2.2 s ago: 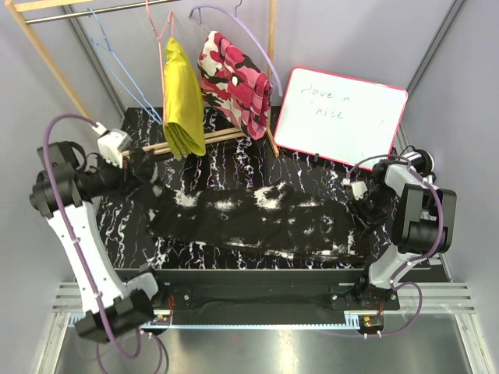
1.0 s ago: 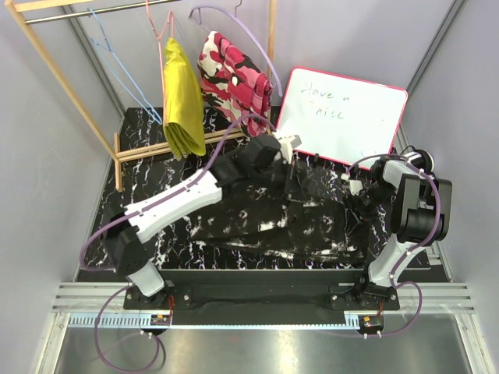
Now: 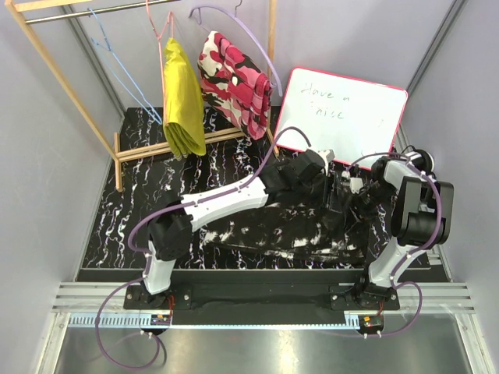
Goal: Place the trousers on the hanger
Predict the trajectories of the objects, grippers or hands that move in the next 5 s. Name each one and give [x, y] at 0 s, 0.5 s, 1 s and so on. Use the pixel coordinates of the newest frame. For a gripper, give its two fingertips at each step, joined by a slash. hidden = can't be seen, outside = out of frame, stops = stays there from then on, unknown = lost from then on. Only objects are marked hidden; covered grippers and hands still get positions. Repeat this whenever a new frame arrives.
black and white trousers: [285, 223] [285, 224] [285, 224] [285, 224] [285, 224] [284, 224] [278, 221] [277, 221] [277, 220] stops
robot's left gripper: [329, 209]/[340, 210] [259, 171]/[272, 183] [236, 183]/[236, 203] [243, 185]/[239, 203] [236, 196]/[233, 211] [230, 201]/[230, 201] [226, 187]/[226, 195] [214, 188]/[218, 204] [210, 208]/[213, 222] [183, 170]/[198, 191] [121, 91]/[150, 86]
robot's right gripper: [345, 231]/[353, 230] [362, 217]/[372, 216] [353, 211]/[362, 209] [348, 218]/[358, 216] [347, 221]/[357, 219] [349, 220]/[359, 217] [341, 218]/[350, 214] [334, 230]/[343, 226] [332, 230]/[341, 226] [326, 204]/[342, 195] [320, 181]/[341, 174]

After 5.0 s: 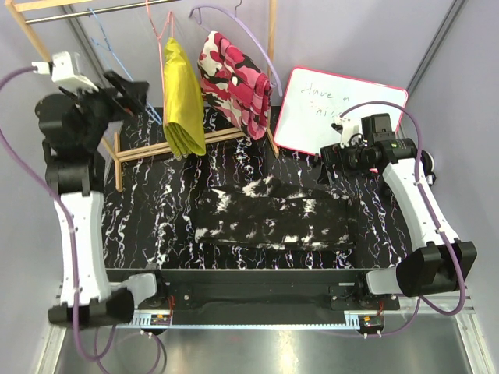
blue wire hanger: [125, 74] [126, 74] [128, 70] [133, 80] [145, 133] [193, 177] [243, 195] [252, 190] [256, 188] [257, 188] [254, 192]
robot's left gripper: [117, 89]/[146, 82] [128, 82]/[138, 75] [136, 70]/[136, 70] [134, 74]/[134, 74] [154, 154]/[154, 154] [194, 198]/[194, 198] [243, 209]/[243, 209] [254, 208]/[254, 208] [257, 206]/[257, 206] [258, 208]/[258, 208] [214, 192]/[233, 198]
robot's right gripper: [319, 181]/[340, 174] [313, 182]/[333, 176] [312, 184]/[330, 179] [311, 184]/[329, 179] [312, 183]/[330, 176] [305, 180]/[317, 169] [303, 185]/[316, 182] [303, 170]/[314, 177] [292, 172]/[300, 178] [285, 180]/[286, 181] [293, 192]/[293, 192]

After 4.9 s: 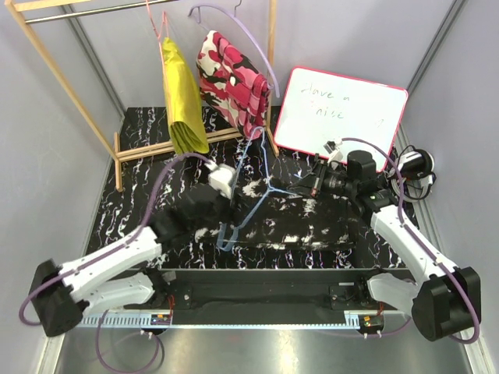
black and white trousers: [275, 217] [275, 217] [275, 217] [268, 214] [271, 211] [284, 215] [292, 219] stops
blue wire hanger: [251, 188] [270, 212] [278, 218] [281, 213] [281, 210] [284, 210] [288, 212] [285, 212] stops
robot's left gripper: [232, 200]/[248, 208] [193, 211]/[216, 209] [193, 227]/[212, 222] [199, 217]/[199, 217] [218, 199]/[218, 199] [276, 207]/[276, 207] [286, 217]/[287, 217] [279, 216]/[287, 220] [280, 217]/[284, 220] [278, 230]/[281, 233] [271, 186]/[275, 189]
robot's right gripper: [289, 189]/[289, 189] [304, 204]/[304, 204] [311, 210]/[311, 210] [314, 206]/[314, 206] [314, 203]/[314, 203] [316, 199]/[316, 199] [315, 201]/[315, 201] [313, 200]/[313, 200] [313, 199]/[313, 199] stops

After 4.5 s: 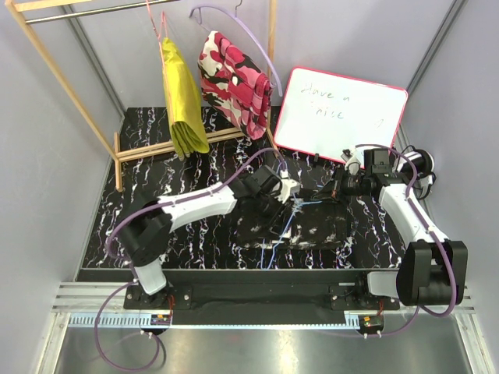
black and white trousers: [292, 219] [292, 219] [292, 219] [292, 218] [292, 218] [292, 218] [292, 218] [292, 218] [293, 216] [293, 213] [296, 208]
blue wire hanger: [284, 211] [282, 211] [281, 210] [274, 210] [257, 210] [250, 206] [250, 205] stops
robot's left gripper: [278, 230]/[281, 232] [271, 187]/[275, 189] [268, 206]/[277, 209] [245, 199]/[261, 205] [241, 194]/[257, 202] [241, 191]/[254, 193] [202, 185]/[217, 183] [199, 200]/[213, 196] [212, 192]/[217, 189] [214, 189]/[214, 189] [219, 189]/[219, 189]
robot's right gripper: [312, 199]/[312, 199] [311, 197]/[311, 197] [305, 192]/[306, 192] [289, 185]/[292, 187] [246, 178]/[254, 178] [273, 173]/[284, 174] [284, 202]/[296, 202] [284, 205]/[296, 207] [280, 203]/[289, 206] [280, 194]/[280, 194] [284, 183]/[284, 183]

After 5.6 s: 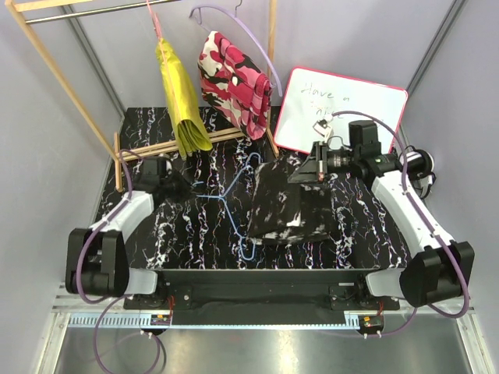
black and white trousers: [291, 203] [284, 204] [284, 206] [287, 200] [286, 203] [285, 206] [286, 206] [277, 207] [272, 209] [274, 217] [258, 223]
blue wire hanger: [239, 203] [232, 205] [232, 207] [235, 210] [234, 211] [234, 213] [235, 216] [237, 206] [240, 198] [245, 198] [227, 201]
robot's left gripper: [199, 192]/[199, 192] [191, 196]/[191, 195] [192, 201]/[192, 201] [193, 205]/[193, 205] [192, 206]/[193, 206] [192, 204]/[192, 204] [192, 205]/[193, 205] [208, 184]/[208, 184] [238, 162]/[239, 162] [247, 160]/[247, 160] [196, 178]/[209, 200]
robot's right gripper: [289, 180]/[289, 180] [314, 194]/[314, 194] [313, 199]/[313, 199] [304, 180]/[304, 180] [320, 200]/[320, 200] [312, 187]/[321, 178] [308, 217]/[315, 208] [294, 177]/[306, 156] [262, 187]/[266, 154] [250, 177]/[250, 166] [245, 168]/[245, 168]

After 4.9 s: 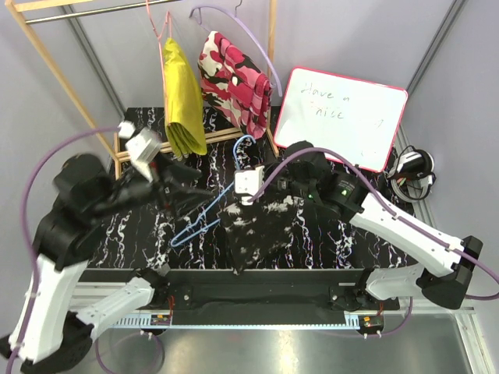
black and white trousers: [260, 221] [251, 230] [240, 222] [201, 211] [143, 196] [151, 121] [127, 98] [136, 118] [128, 123] [126, 118] [129, 111]
blue wire hanger: [231, 196] [215, 217] [201, 217] [169, 210] [124, 193] [117, 105] [100, 79] [101, 77] [100, 80] [100, 74] [101, 66]
robot's left gripper: [203, 173]/[215, 191] [215, 191]/[223, 205] [222, 231]/[222, 231] [186, 224]/[186, 224] [142, 187]/[142, 187] [132, 105]/[132, 105] [116, 71]/[116, 71] [119, 68]/[119, 68] [115, 69]/[117, 68] [77, 81]/[102, 70] [130, 105]/[161, 108]
robot's right gripper: [245, 169]/[245, 169] [225, 186]/[225, 186] [218, 183]/[217, 178] [236, 177]/[240, 144] [243, 170]/[251, 137] [252, 170]/[262, 137] [252, 173]/[261, 141] [249, 176]/[256, 144] [248, 176]/[256, 144] [259, 166]/[271, 135] [308, 152]/[335, 127]

